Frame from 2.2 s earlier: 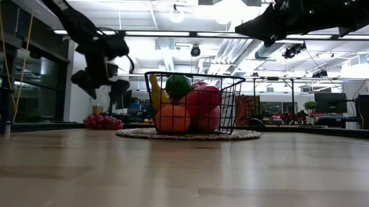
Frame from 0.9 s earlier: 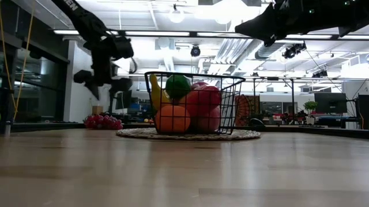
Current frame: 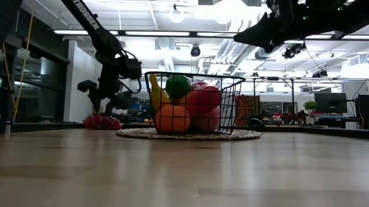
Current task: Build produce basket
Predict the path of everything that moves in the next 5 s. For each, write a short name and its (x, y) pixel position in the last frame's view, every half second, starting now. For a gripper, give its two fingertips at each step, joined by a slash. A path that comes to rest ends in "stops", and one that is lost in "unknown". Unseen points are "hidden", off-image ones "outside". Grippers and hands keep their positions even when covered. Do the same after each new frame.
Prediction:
red grape bunch: (103, 122) (103, 122) (103, 122) (103, 122) (103, 119) (107, 113) (112, 109) (114, 99) (131, 81) (147, 39) (159, 2)
robot's left gripper: (96, 110)/(103, 113) (93, 111)/(100, 115) (94, 112)/(101, 115) (98, 114)/(98, 114) (99, 112)/(99, 112) (106, 92)/(106, 92) (112, 69)/(112, 69) (118, 62)/(118, 62) (136, 42)/(136, 42) outside outside

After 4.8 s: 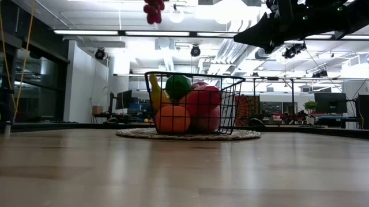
red grape bunch: (155, 3) (168, 1) (170, 4) (157, 13) hidden (108, 0) hidden hidden hidden hidden (153, 42)

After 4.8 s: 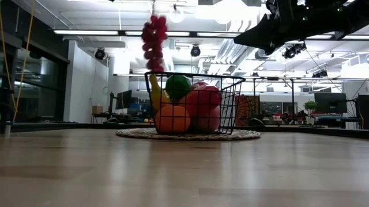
red grape bunch: (155, 42) (150, 42) (146, 43) (157, 41) (158, 27) (177, 16) (177, 37) (171, 65) (169, 74) (170, 70) (165, 73)
robot's left gripper: outside outside (127, 3)/(127, 3) outside outside outside outside (178, 27)/(178, 27) (179, 29)/(179, 29) (173, 30)/(173, 30) (166, 24)/(166, 24)

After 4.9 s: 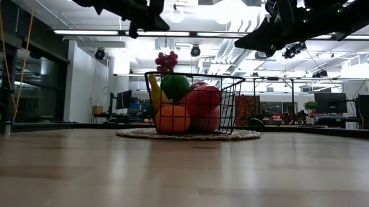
red grape bunch: (165, 72) (163, 77) (161, 82) (160, 88) (161, 90) stops
robot's left gripper: (168, 28)/(168, 28) (165, 28)/(165, 28) (161, 43)/(161, 43) (167, 53)/(167, 53) (175, 54)/(175, 54) (174, 54)/(174, 54) (172, 55)/(173, 55) (169, 49)/(174, 45) outside outside (123, 8)/outside

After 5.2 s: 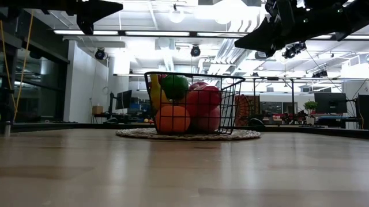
corn with green husk: hidden hidden hidden hidden hidden hidden hidden hidden (23, 93) (60, 56) (100, 28)
robot's left gripper: (123, 7)/outside (123, 21)/(124, 5) (54, 87)/(66, 80) outside outside outside outside outside (48, 83)/(47, 87) (129, 4)/outside outside

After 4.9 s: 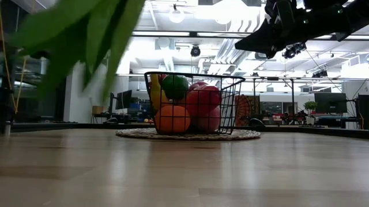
corn with green husk: (89, 26) (143, 34) (144, 25) (117, 9) hidden hidden (141, 64) (148, 58) (157, 51) (156, 58) (152, 41)
black wire basket: (194, 103) (194, 103) (194, 103) (194, 103) (194, 103) (194, 103) (193, 103) (189, 104) (184, 104) stops
robot's left gripper: outside outside outside outside outside outside outside (133, 1)/(134, 0) outside outside outside
robot's right gripper: (235, 46)/(235, 46) (235, 47)/(235, 47) (235, 46)/(235, 46) (235, 46)/(235, 46) (235, 46)/(235, 46) (235, 46)/(235, 46) (235, 46)/(235, 47) (235, 47)/(235, 47) (235, 47)/(235, 47) (235, 16)/(235, 17) (227, 19)/(226, 31)

